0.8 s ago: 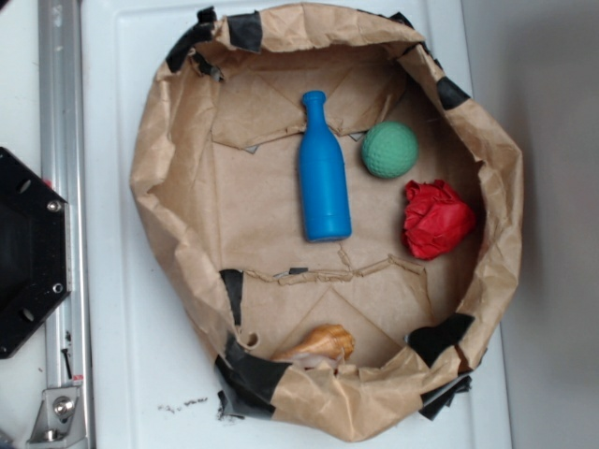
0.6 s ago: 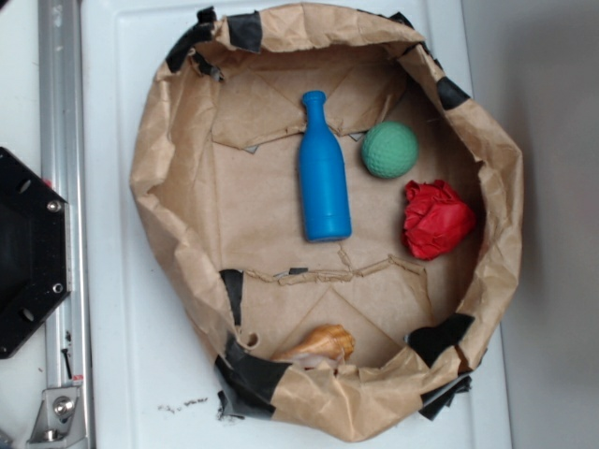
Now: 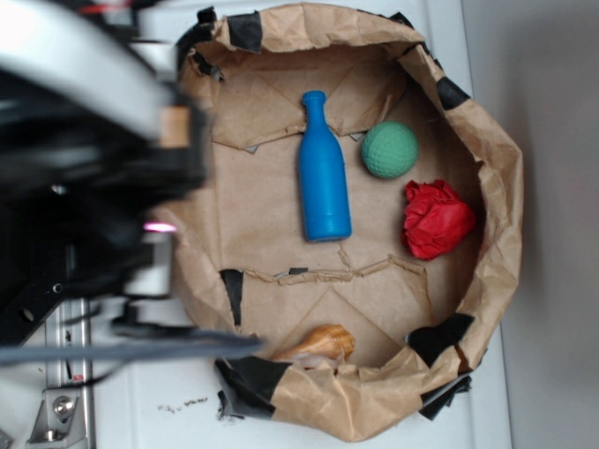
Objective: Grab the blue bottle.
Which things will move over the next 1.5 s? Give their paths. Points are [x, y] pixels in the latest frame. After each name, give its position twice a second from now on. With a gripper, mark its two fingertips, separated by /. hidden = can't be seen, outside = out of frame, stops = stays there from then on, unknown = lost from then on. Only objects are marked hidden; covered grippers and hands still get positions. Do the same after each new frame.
robot's right gripper: [175, 106]/[168, 232] [345, 104]/[308, 191] [374, 194]/[309, 242] [359, 186]/[310, 224]

